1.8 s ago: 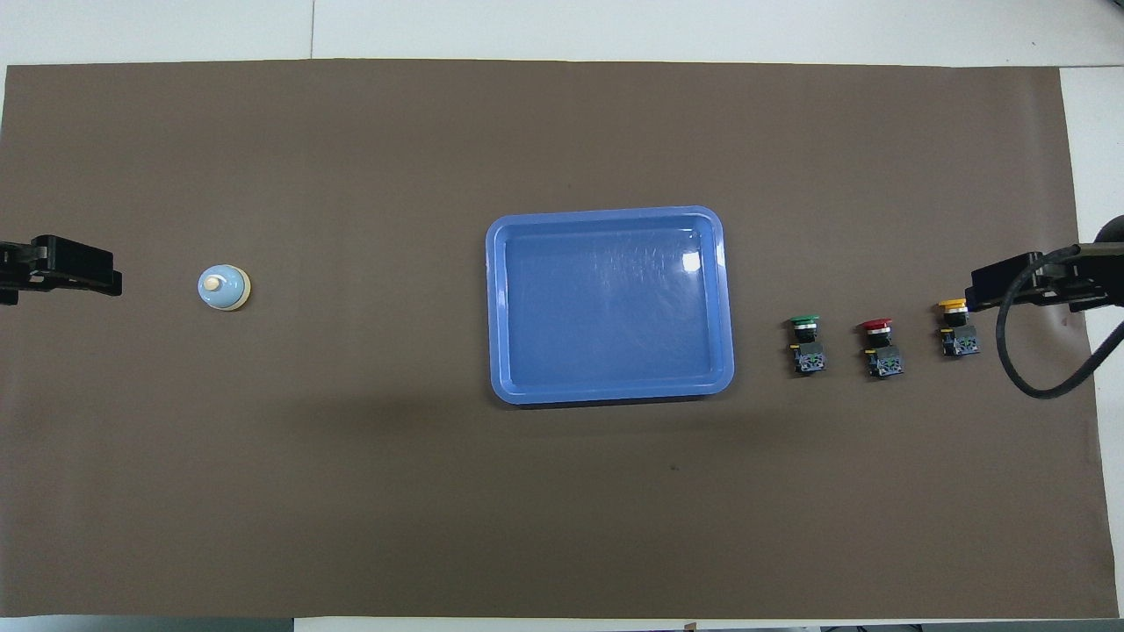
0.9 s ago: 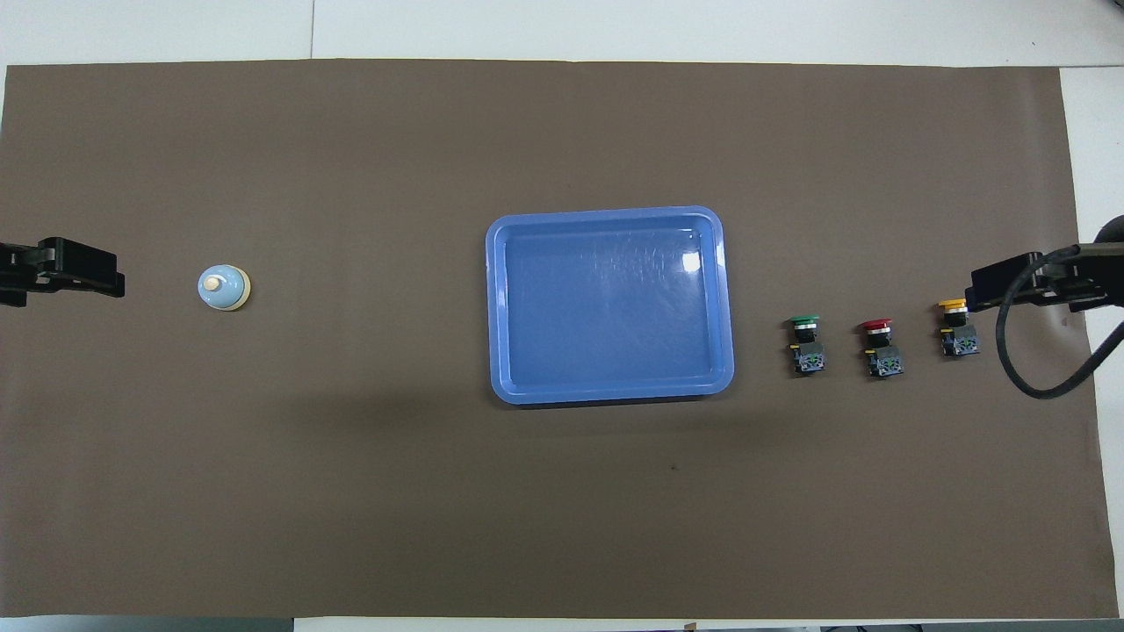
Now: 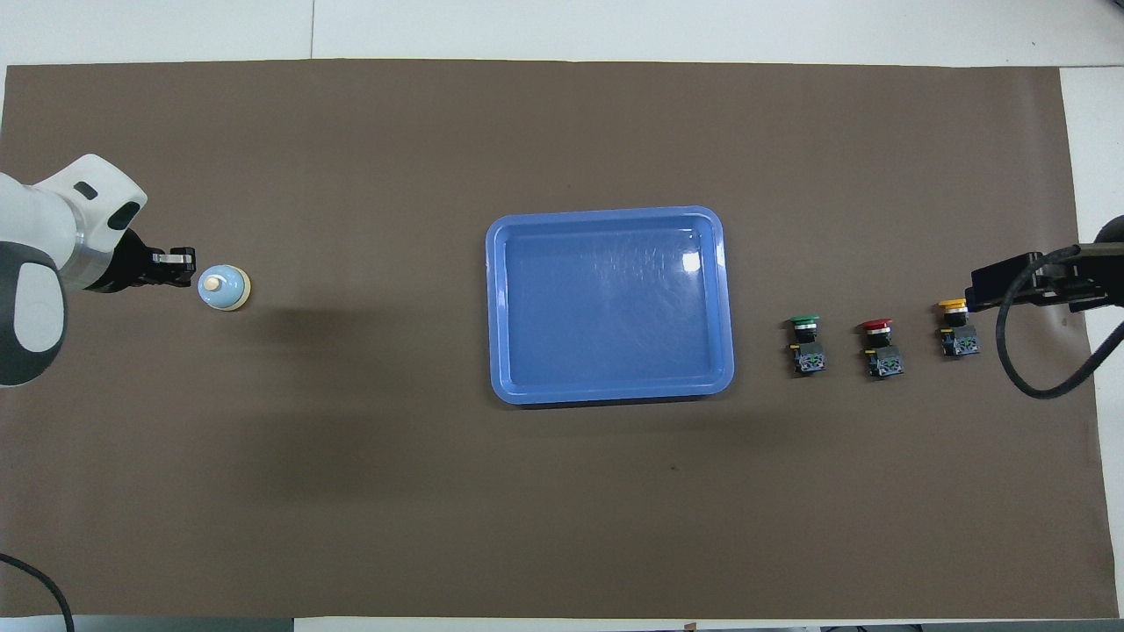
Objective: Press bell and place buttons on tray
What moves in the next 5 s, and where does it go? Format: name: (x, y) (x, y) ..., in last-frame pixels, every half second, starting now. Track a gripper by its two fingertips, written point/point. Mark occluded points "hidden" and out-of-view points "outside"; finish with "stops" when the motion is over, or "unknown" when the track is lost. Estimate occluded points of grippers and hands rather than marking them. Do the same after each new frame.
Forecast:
robot's left gripper: (178, 278)/(178, 278) (205, 281)/(205, 281) (208, 284)/(207, 284) (189, 281)/(137, 288) (144, 323)/(53, 331) (129, 312)/(36, 321) (125, 305)/(32, 314) (131, 286)/(39, 295) stops
robot's right gripper: (1073, 299)/(976, 299) (1073, 299)/(976, 299) (1073, 299)/(976, 299) (1073, 299)/(976, 299) (1073, 299)/(976, 299) (1073, 299)/(976, 299) (1073, 299)/(976, 299) (1073, 299)/(976, 299) (1073, 299)/(976, 299) (1087, 297)/(990, 295) (1087, 271)/(1005, 271)

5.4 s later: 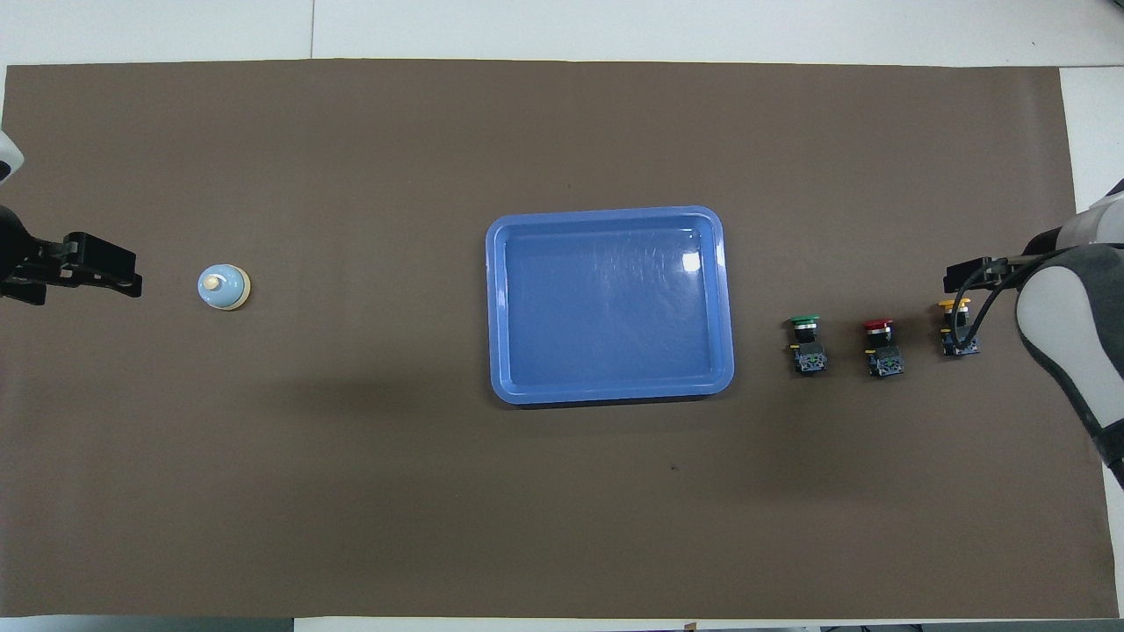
yellow push button: (957, 328) (957, 328) (957, 327) (939, 309) (864, 255) hidden hidden hidden (683, 300) stops
robot's right gripper: (1017, 284)/(948, 286) (1006, 321)/(943, 324) (998, 331)/(941, 335) (964, 319)/(938, 322) (837, 266)/(807, 268) (694, 288)/(666, 289) (697, 306)/(670, 306) (757, 282)/(690, 282) (926, 271)/(857, 273) (919, 316)/(856, 319) (909, 332)/(848, 339)

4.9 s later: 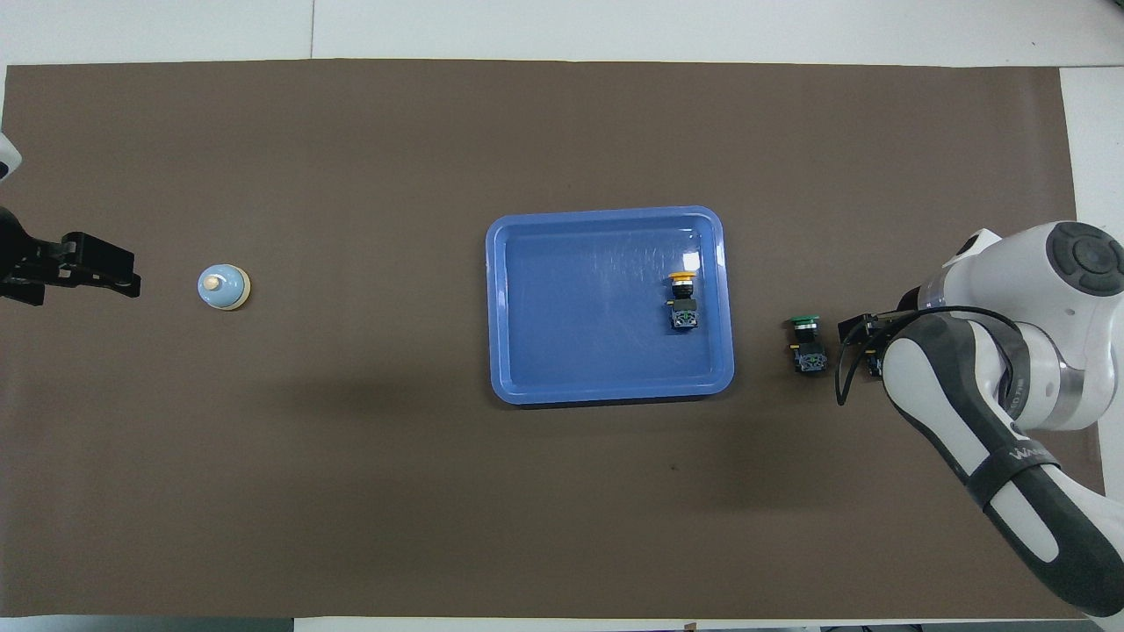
red push button: (882, 348) (882, 348) (880, 338) (830, 296) (669, 260) hidden hidden (622, 277) stops
robot's right gripper: (909, 331)/(848, 337) (919, 345)/(859, 353) (902, 354)/(874, 358) (861, 290)/(832, 294) (668, 273)/(639, 276) (637, 282)/(610, 285) (681, 275)/(616, 280) (846, 265)/(776, 271) (850, 321)/(785, 327) (838, 341)/(777, 347) (818, 343)/(782, 346)

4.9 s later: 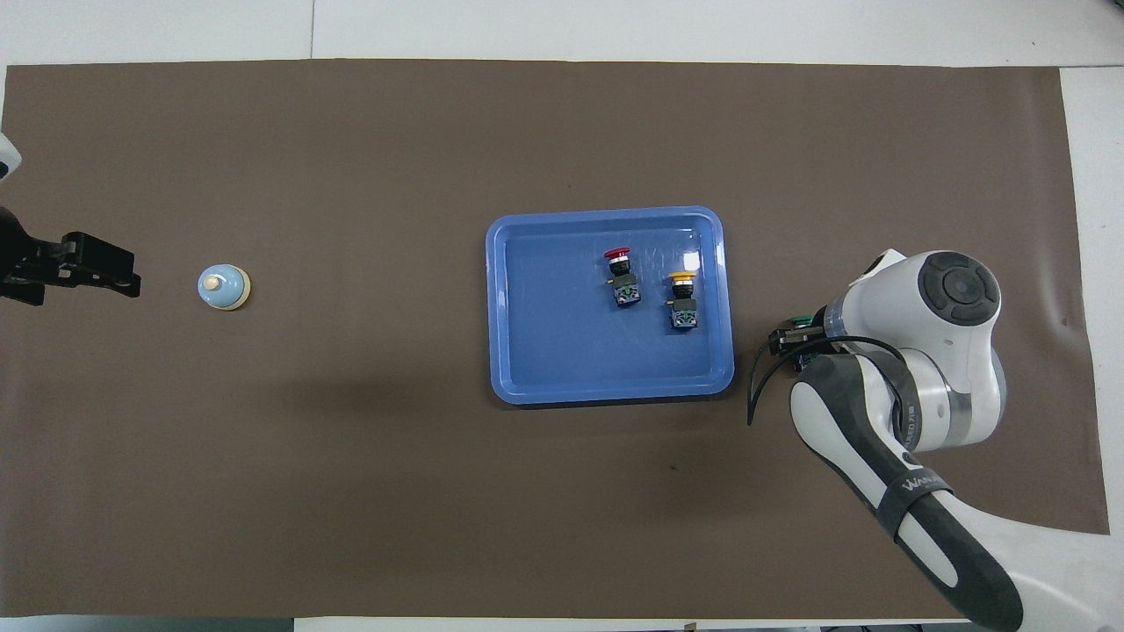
green push button: (806, 344) (770, 315) (674, 283) hidden hidden (581, 305) stops
robot's right gripper: (824, 343)/(780, 347) (804, 306)/(775, 308) (641, 301)/(610, 302) (593, 300)/(565, 302) (617, 300)/(554, 303) (764, 257)/(684, 262) (936, 281)/(854, 292) (1040, 272)/(951, 281) (1046, 277)/(957, 285) (1051, 275)/(961, 283) (1069, 276)/(975, 284)

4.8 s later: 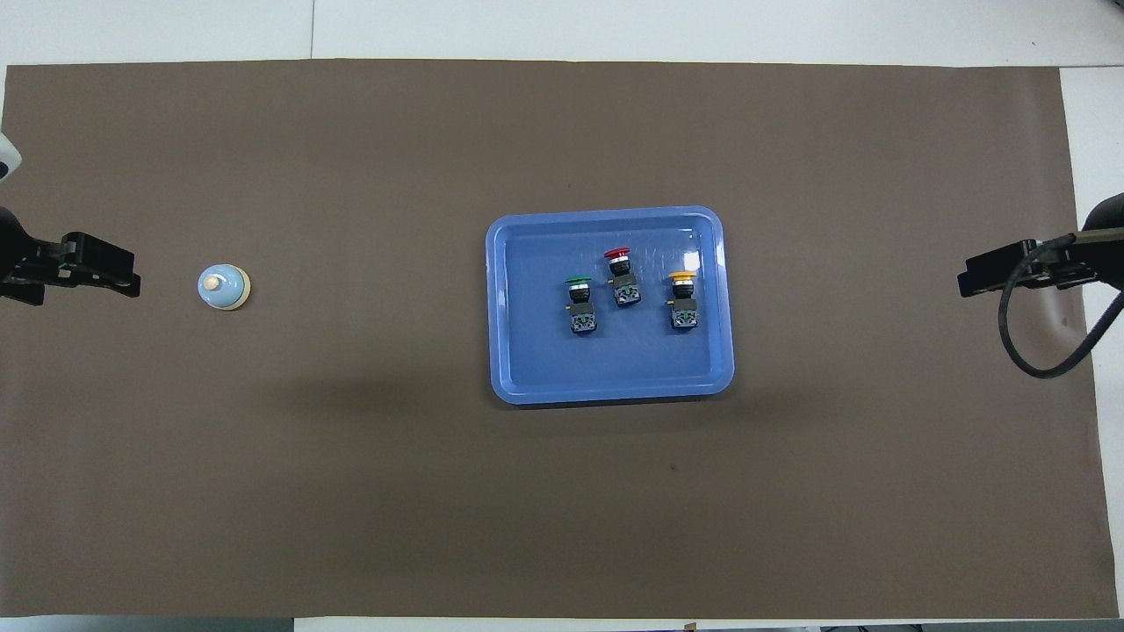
robot's left gripper: (129, 287)/(36, 295) (129, 287)/(36, 295) (129, 287)/(36, 295) (129, 287)/(36, 295) (135, 284)/(47, 290) (148, 279)/(134, 280) (191, 275)/(190, 275) (203, 285)/(202, 285) (181, 278)/(155, 280) (126, 323)/(36, 332) (117, 320)/(21, 327)

